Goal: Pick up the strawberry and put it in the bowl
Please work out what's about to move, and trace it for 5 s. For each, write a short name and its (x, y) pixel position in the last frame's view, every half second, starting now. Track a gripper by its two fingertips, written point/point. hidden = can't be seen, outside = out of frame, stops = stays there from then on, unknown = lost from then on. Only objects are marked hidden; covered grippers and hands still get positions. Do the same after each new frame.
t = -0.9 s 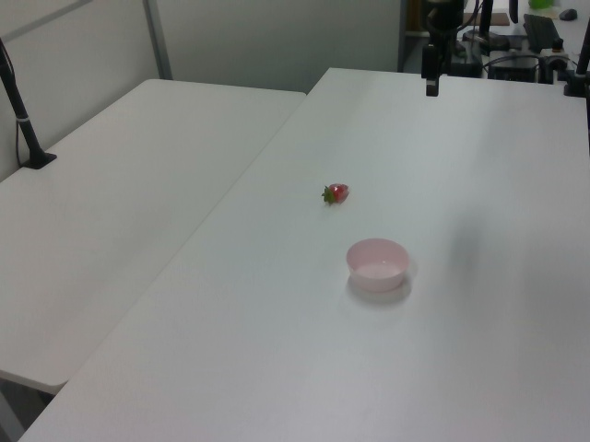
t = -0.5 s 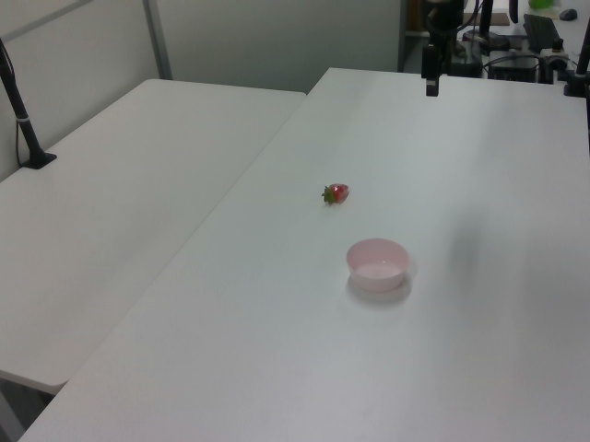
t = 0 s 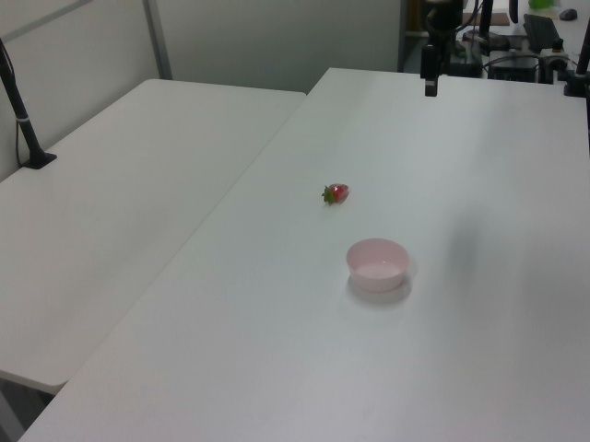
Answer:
red strawberry: (336, 193) (336, 193) (336, 193) (336, 193) (336, 193) (336, 193) (335, 194) (333, 193) (329, 186) (319, 166) (332, 178)
gripper: (442, 74)/(430, 95) (387, 98)/(373, 117) (345, 132)/(331, 151) (345, 159)/(339, 182) (343, 175)/(352, 200) (340, 187)/(349, 210) (332, 186)/(340, 207) (332, 191)/(337, 205) (331, 192)/(335, 203) (321, 173)/(323, 183) (330, 177)/(333, 188)

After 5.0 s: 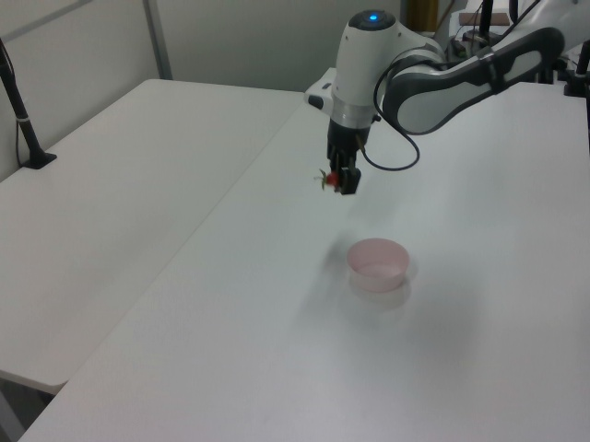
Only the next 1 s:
red strawberry: (334, 180) (355, 214) (365, 256)
gripper: (333, 182)/(337, 193) (358, 214)/(365, 227) (364, 232)/(373, 261)

